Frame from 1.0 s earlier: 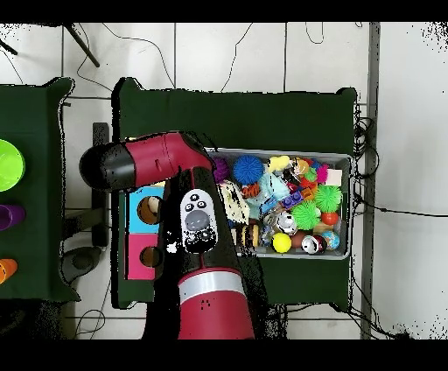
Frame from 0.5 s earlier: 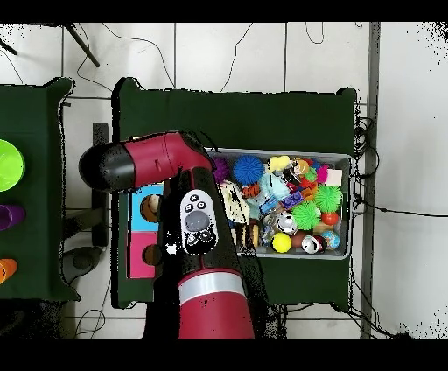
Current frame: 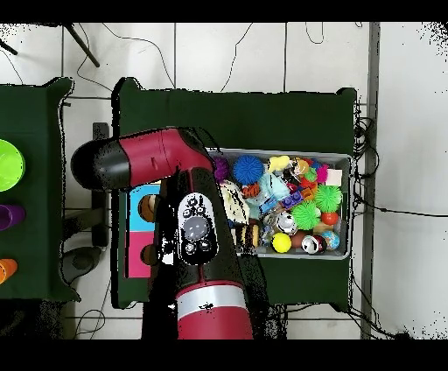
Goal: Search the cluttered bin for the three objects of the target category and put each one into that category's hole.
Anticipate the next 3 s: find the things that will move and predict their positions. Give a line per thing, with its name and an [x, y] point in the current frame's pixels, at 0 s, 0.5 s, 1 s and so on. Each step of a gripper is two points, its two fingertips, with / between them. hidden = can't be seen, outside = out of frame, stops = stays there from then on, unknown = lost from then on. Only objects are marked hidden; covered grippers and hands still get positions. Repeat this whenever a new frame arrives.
gripper: [154, 160]/[154, 160] [154, 159]/[154, 159] [155, 160]/[155, 160] [157, 156]/[157, 156] [156, 154]/[156, 154] [151, 151]/[151, 151] [141, 150]/[141, 150]

